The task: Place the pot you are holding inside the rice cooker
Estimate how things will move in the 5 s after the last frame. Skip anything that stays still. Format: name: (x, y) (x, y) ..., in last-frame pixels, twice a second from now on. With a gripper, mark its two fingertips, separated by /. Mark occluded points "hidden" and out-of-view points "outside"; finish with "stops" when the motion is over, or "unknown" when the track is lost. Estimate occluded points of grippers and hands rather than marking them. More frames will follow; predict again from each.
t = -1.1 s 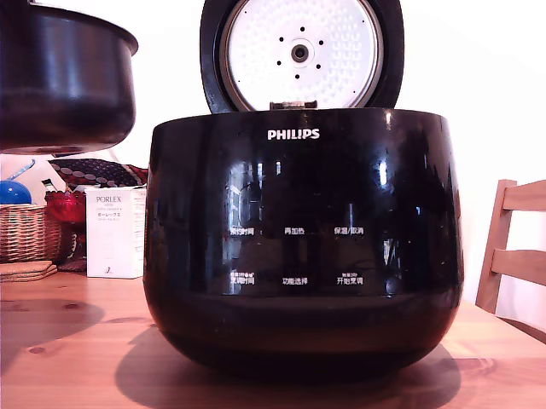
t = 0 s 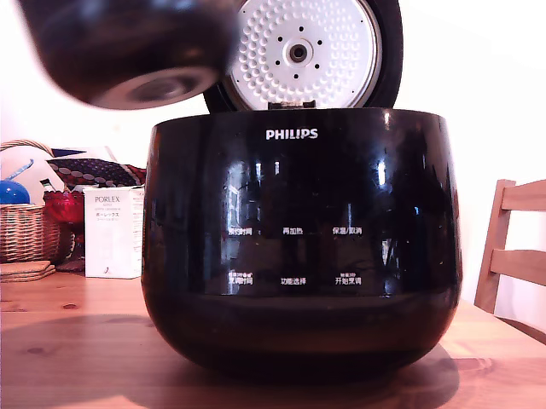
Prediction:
black inner pot: (130, 36) (188, 39) (246, 43) (282, 74) (292, 97) (296, 105) (296, 118) (295, 128) (295, 130) (295, 132) (295, 136)
black gripper: outside outside outside (253, 78)/(258, 72) (245, 85)/(251, 78) (232, 95)/(240, 88) (232, 112)/(240, 104) (233, 123)/(241, 115) (233, 125)/(241, 117) stops

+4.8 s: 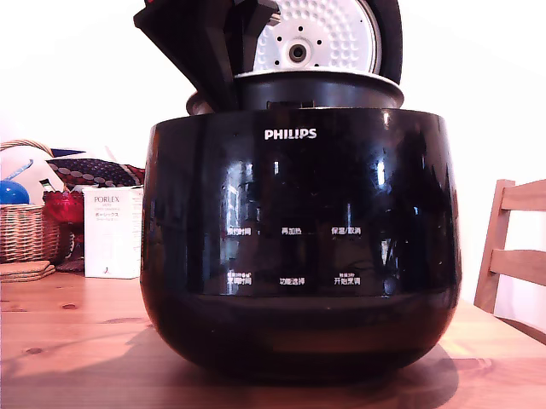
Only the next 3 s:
black inner pot: (295, 133) (296, 141) (297, 153) (297, 162) stops
black gripper: (233, 128)/(241, 120) (232, 124)/(247, 118) (236, 105)/(248, 100) (226, 91)/(235, 87) (172, 93)/(179, 90) (120, 91)/(125, 88) (90, 87)/(98, 84)

